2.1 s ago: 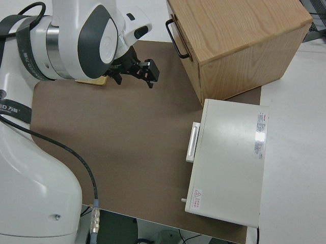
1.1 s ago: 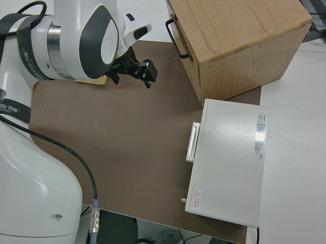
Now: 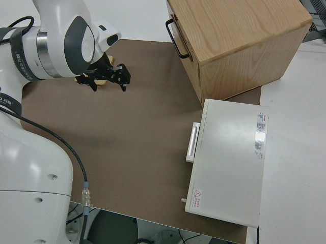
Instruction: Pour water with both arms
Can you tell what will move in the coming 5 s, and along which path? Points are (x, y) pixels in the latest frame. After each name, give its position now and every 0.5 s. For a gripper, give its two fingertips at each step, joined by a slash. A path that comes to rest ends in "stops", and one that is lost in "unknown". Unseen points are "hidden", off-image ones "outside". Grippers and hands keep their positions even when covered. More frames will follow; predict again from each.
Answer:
pink mug: hidden (91, 47) (91, 47) (91, 47) (91, 47) (91, 47) (91, 47) (91, 47) (92, 46) (97, 44) (104, 45)
robot's right gripper: (124, 89)/(97, 90) (113, 83)/(89, 85) (106, 76)/(83, 79) (103, 67)/(81, 71) (106, 51)/(86, 58) (104, 43)/(91, 48) (99, 44)/(96, 46) (99, 44)/(98, 45) (100, 44)/(99, 44) (105, 41)/(104, 41) (114, 37)/(113, 38)

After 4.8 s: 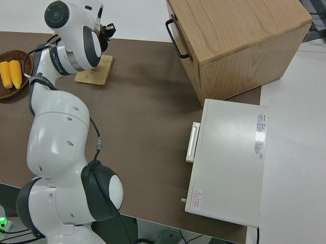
pink mug: (100, 43) (110, 48) (100, 66) (85, 86) (69, 96) (54, 103) (40, 109) (42, 108) (43, 107) stops
robot's left gripper: outside outside outside outside outside outside outside outside outside outside (11, 115)/outside
robot's right gripper: (108, 39)/(107, 39) (120, 40)/(119, 41) (120, 63)/(119, 64) (97, 88)/(96, 88) (67, 102)/(66, 102) (49, 111)/(49, 110) (44, 115)/(43, 115) (50, 112)/(41, 107) (58, 99)/(42, 88) (80, 89)/(61, 78) (112, 90)/(90, 83)

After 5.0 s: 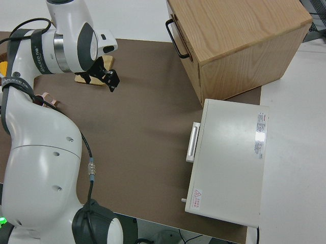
robot's left gripper: (11, 115)/outside (21, 126)/(10, 122) (28, 123)/(17, 119) (25, 124)/(15, 120) (23, 125)/(12, 121) (21, 126)/(10, 121) (19, 125)/(8, 120) (17, 125)/(6, 120) (17, 124)/(6, 120) (20, 120)/(9, 116) (16, 121)/(5, 118)
robot's right gripper: (112, 90)/(90, 83) (147, 85)/(123, 83) (163, 79)/(136, 80) (171, 83)/(142, 85) (169, 80)/(139, 82) (162, 76)/(133, 79) stops

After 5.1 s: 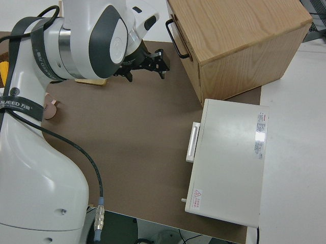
robot's left gripper: (14, 119)/(3, 116) outside outside outside outside outside outside outside outside outside outside

